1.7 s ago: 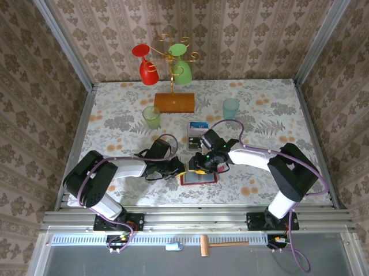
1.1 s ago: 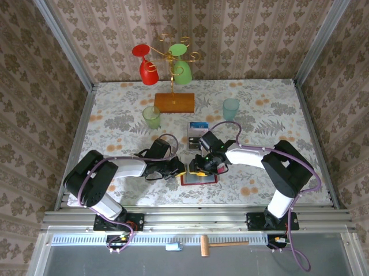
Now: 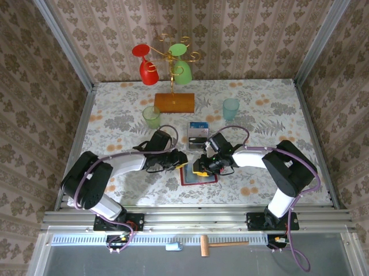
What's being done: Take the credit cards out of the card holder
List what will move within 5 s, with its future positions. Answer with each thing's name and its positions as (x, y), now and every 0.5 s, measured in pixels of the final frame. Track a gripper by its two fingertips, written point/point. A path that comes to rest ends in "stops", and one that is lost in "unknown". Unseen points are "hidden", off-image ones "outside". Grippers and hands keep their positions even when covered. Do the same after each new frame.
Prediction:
robot's left gripper: (184, 164)/(187, 162) (187, 162)/(191, 160) (190, 162)/(193, 160) (189, 167)/(192, 165) (190, 167)/(193, 165) (195, 164)/(199, 162) (205, 165)/(210, 162) (209, 168)/(215, 165) (210, 169)/(215, 166) (197, 164)/(203, 161) (188, 172)/(191, 170)
robot's right gripper: (194, 171)/(198, 173) (194, 171)/(198, 173) (194, 171)/(198, 173) (194, 171)/(198, 173) (195, 165)/(200, 168) (210, 161)/(216, 163) (220, 158)/(226, 161) (221, 159)/(226, 161) (221, 160)/(226, 162) (217, 158)/(221, 160) (201, 165)/(206, 166)

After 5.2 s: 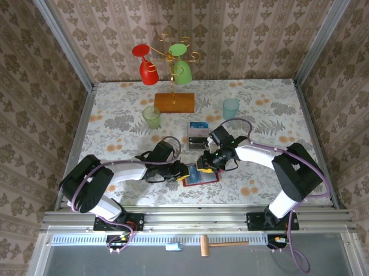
red card holder: (200, 174) (199, 174) (199, 174) (199, 173) (199, 173) (199, 173) (199, 173) (199, 173) (198, 174) (194, 174) (191, 174)
blue credit card: (193, 174) (193, 174) (194, 174) (194, 173) (194, 173) (195, 173) (195, 173) (195, 173) (196, 172) (202, 167) (207, 158)
robot's left gripper: (186, 176)/(189, 174) (185, 176)/(188, 175) (184, 176)/(187, 174) (187, 170)/(189, 169) (188, 174)/(188, 174) (187, 176)/(187, 176) (187, 176)/(187, 176) (187, 176)/(187, 176) (186, 176)/(186, 176) (182, 176)/(182, 176) (177, 173)/(178, 172)
robot's right gripper: (198, 169)/(202, 170) (193, 172)/(197, 173) (194, 172)/(199, 173) (195, 169)/(199, 170) (196, 170)/(200, 171) (196, 170)/(200, 171) (197, 170)/(199, 171) (196, 171)/(198, 172) (199, 169)/(200, 169) (205, 165)/(205, 165) (210, 156)/(210, 156)

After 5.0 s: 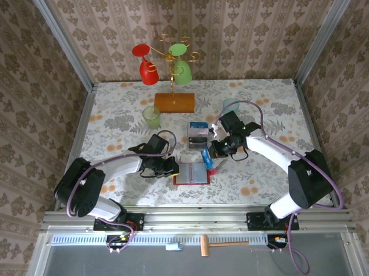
blue credit card: (207, 158) (212, 143) (206, 130) (202, 125) (199, 124) stops
robot's left gripper: (177, 173)/(178, 172) (170, 166)/(171, 165) (164, 166)/(165, 166) (161, 166)/(162, 165) (160, 166)/(161, 165) (160, 166)/(161, 165) (149, 166)/(157, 162) (133, 159)/(152, 154) (114, 148)/(135, 144) (102, 143)/(123, 139) (105, 134)/(125, 131)
robot's right gripper: (210, 156)/(210, 156) (214, 141)/(214, 141) (208, 127)/(208, 127) (201, 120)/(201, 120) (199, 121)/(199, 121) (200, 123)/(201, 120) (205, 127)/(208, 115) (218, 137)/(229, 120) (237, 141)/(256, 133) (246, 129)/(267, 127) (247, 126)/(267, 126)

